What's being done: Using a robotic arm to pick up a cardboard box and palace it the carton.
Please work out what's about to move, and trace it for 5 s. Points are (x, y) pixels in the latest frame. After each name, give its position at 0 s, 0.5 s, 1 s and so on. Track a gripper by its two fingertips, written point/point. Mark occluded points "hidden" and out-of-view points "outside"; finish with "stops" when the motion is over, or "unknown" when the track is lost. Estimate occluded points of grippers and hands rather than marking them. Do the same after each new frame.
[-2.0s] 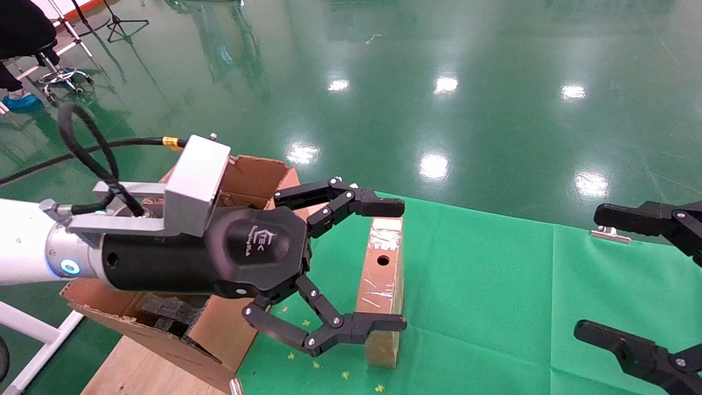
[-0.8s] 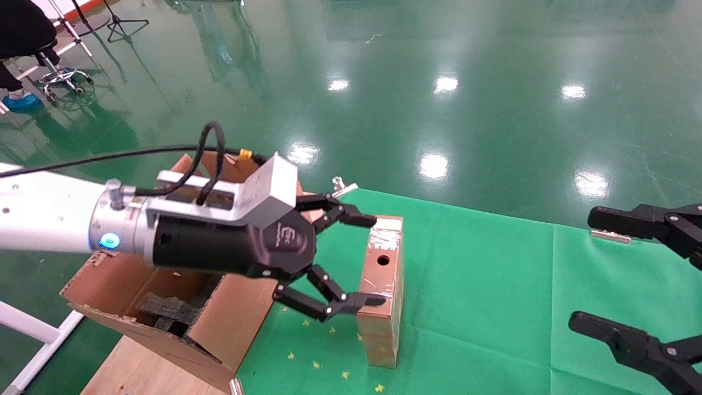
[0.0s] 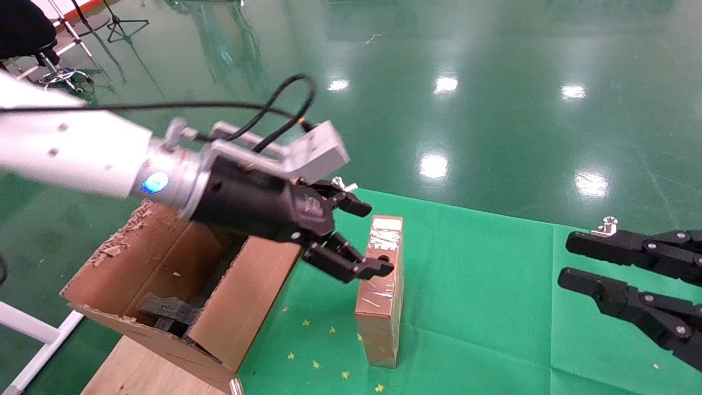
small taped cardboard box: (382, 292) (382, 292) (382, 292) (382, 292) (382, 292) (376, 293) (351, 239) (231, 149) (161, 186) (154, 223) (159, 237)
robot's left gripper: (379, 269)/(367, 219) (396, 275)/(363, 244) (415, 269)/(373, 248) (414, 260)/(373, 241) (414, 261)/(374, 241) (411, 262)/(380, 246) (379, 215)/(363, 208) (247, 106)/(235, 102) (170, 163)/(159, 159) (161, 194)/(150, 190) (154, 208)/(144, 204)
robot's right gripper: (677, 318)/(684, 269) (673, 298)/(676, 284) (674, 294)/(674, 288) (674, 294)/(675, 288) (674, 298)/(676, 284) (677, 319)/(685, 268) (695, 351)/outside outside stops

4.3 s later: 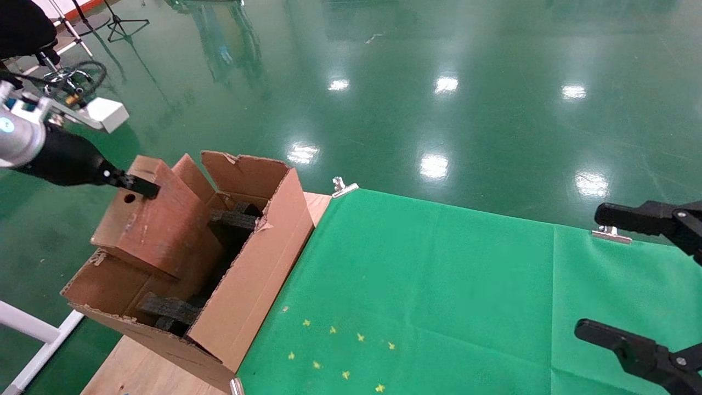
small taped cardboard box: (151, 217) (157, 231) (162, 245) (167, 257) (172, 260) (188, 265) (196, 273) (205, 281) stops
robot's left gripper: (165, 187)/(154, 183) (152, 200)/(142, 195) (164, 227)/(155, 223) (173, 240)/(164, 237) (176, 242)/(166, 238) (182, 234)/(163, 226) (213, 181)/(185, 172) (246, 173)/(217, 162) (286, 183)/(261, 168) (341, 201)/(322, 176) (379, 226)/(366, 183)

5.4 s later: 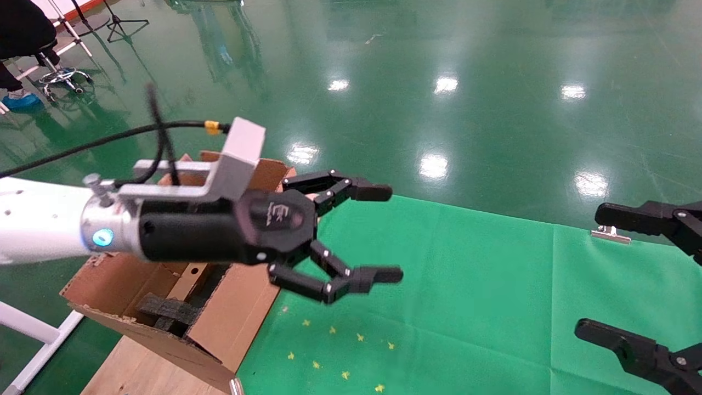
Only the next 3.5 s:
robot's left gripper: (396, 264)/(390, 197) (400, 324)/(401, 222) (400, 318)/(400, 219) (400, 313)/(400, 217) stops

